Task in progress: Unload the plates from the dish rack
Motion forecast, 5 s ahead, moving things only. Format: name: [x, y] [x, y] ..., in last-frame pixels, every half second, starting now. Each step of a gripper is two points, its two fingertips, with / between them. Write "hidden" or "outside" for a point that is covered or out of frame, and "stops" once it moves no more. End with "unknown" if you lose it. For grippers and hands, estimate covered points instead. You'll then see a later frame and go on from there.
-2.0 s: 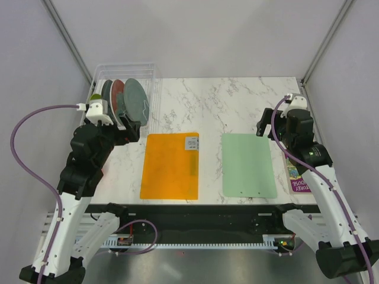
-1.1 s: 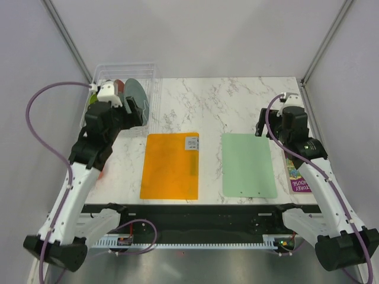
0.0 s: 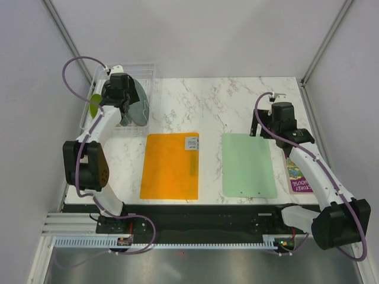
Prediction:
grey-green plate: [136, 102] [139, 101] [137, 95] [143, 76] [171, 100] [187, 109] [188, 113] [206, 100] [213, 97] [210, 103] [209, 106]
robot's left gripper: [120, 99]/[133, 95] [129, 97]/[129, 97] [127, 89]/[128, 89] [132, 73]/[132, 73] [165, 107]/[165, 107] [173, 107]/[173, 107] [174, 113]/[174, 112] [161, 111]/[173, 108] [136, 99]/[156, 97] [126, 102]/[147, 100] [119, 103]/[141, 101]
robot's right gripper: [252, 128]/[273, 130] [252, 129]/[272, 131] [250, 130]/[270, 132] [237, 124]/[255, 126] [212, 112]/[223, 113] [203, 119]/[213, 120] [206, 117]/[206, 117] [226, 98]/[226, 98] [223, 99]/[224, 99] [222, 105]/[223, 106] [221, 109]/[230, 115]

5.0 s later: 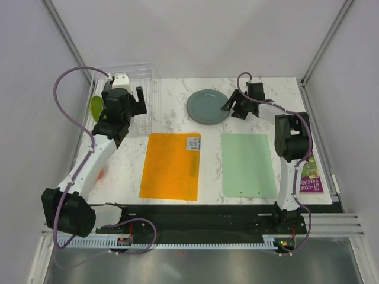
red plate with teal flower: hidden [121, 102] [121, 102] hidden hidden [152, 87] [181, 115] [181, 113] [187, 114] [190, 111] [194, 110]
robot's left gripper: [118, 103]/[140, 101] [112, 103]/[131, 100] [113, 98]/[117, 98] [116, 96]/[116, 96] [118, 88]/[118, 88] [136, 81]/[136, 81] [168, 109]/[168, 109] [166, 108]/[166, 108] [169, 112]/[169, 112] [172, 110]/[172, 110] [169, 115]/[172, 113]
robot's right gripper: [223, 109]/[232, 115] [236, 100]/[250, 105] [236, 114]/[250, 118] [236, 118]/[250, 121] [238, 116]/[251, 119] [222, 108]/[235, 110] [196, 101]/[206, 102] [208, 104]/[220, 107] [211, 107]/[220, 109] [204, 112]/[209, 114] [203, 114]/[204, 114]

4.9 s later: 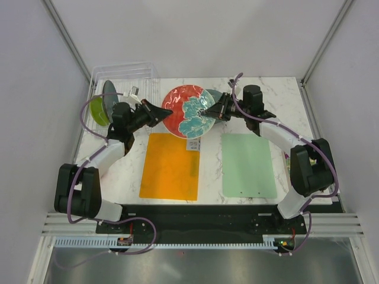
red plate with teal flower: [189, 112] [211, 104] [212, 99] [209, 103] stops
robot's left gripper: [172, 111]/[172, 111] [142, 106]/[156, 102] [118, 103]/[138, 99] [117, 105]/[137, 100] [116, 108]/[137, 104] [107, 111]/[129, 107] [91, 106]/[113, 102] [84, 98]/[105, 93] [93, 98]/[106, 96] [100, 96]/[103, 96] [100, 96]/[102, 96]
robot's right gripper: [203, 115]/[203, 115] [224, 106]/[224, 107] [224, 101]/[224, 102] [216, 104]/[222, 110] [214, 108]/[228, 112] [233, 112]/[251, 113] [236, 110]/[255, 111] [237, 116]/[256, 117] [237, 117]/[256, 118] stops

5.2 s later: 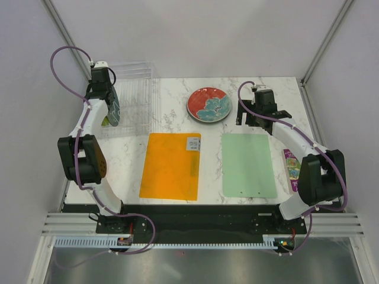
dark blue glossy plate: [110, 103] [109, 99] [117, 91] [149, 93] [176, 104] [188, 110] [200, 105] [215, 97] [210, 104] stops
robot's left gripper: [100, 96]/[103, 95] [95, 93]/[97, 92] [94, 80]/[95, 80] [135, 92]/[136, 92] [160, 97]/[160, 97] [169, 104]/[170, 104] [151, 107]/[159, 103] [138, 104]/[149, 102] [137, 106]/[148, 104] stops
robot's right gripper: [237, 120]/[256, 121] [236, 120]/[255, 121] [234, 120]/[252, 121] [217, 110]/[232, 111] [196, 112]/[208, 113] [198, 112]/[199, 113] [225, 106]/[226, 106] [223, 100]/[224, 101] [215, 103]/[221, 108] [215, 107]/[226, 113] [224, 113]/[239, 115]

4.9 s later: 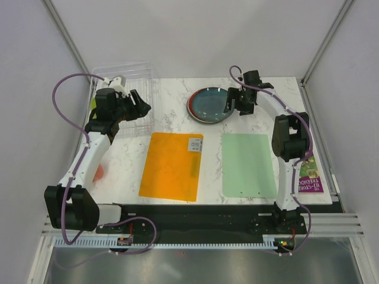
small lime green plate: [101, 112] [101, 112] [101, 112] [101, 112] [101, 112] [101, 112] [100, 110] hidden [115, 82] [171, 100] [184, 105]
robot's left gripper: [138, 109]/[150, 106] [129, 104]/[145, 100] [98, 100]/[120, 97] [86, 108]/[105, 104] [91, 115]/[107, 111] [92, 117]/[101, 114] [93, 114]/[93, 114] [86, 103]/[86, 103] [101, 91]/[101, 91] [161, 108]/[161, 108] [173, 113]/[173, 113]
robot's right gripper: [225, 112]/[239, 114] [231, 111]/[249, 113] [236, 114]/[254, 116] [235, 119]/[253, 121] [233, 124]/[250, 126] [232, 128]/[248, 130] [230, 131]/[247, 133] [231, 132]/[247, 134] [229, 119]/[245, 121] [203, 109]/[216, 110] [195, 111]/[204, 112]

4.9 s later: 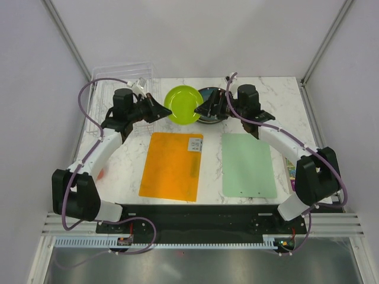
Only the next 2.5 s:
small lime green plate: [184, 105] [186, 106] [213, 91] [214, 100] [212, 103] [212, 104]
robot's left gripper: [171, 112]/[171, 112] [173, 115]/[176, 114] [158, 120]/[172, 116] [147, 120]/[164, 119] [143, 122]/[161, 121] [136, 121]/[155, 120]
robot's right gripper: [195, 111]/[207, 112] [198, 110]/[198, 110] [223, 96]/[223, 96] [224, 107]/[224, 107] [217, 103]/[231, 108] [236, 100]/[256, 101]

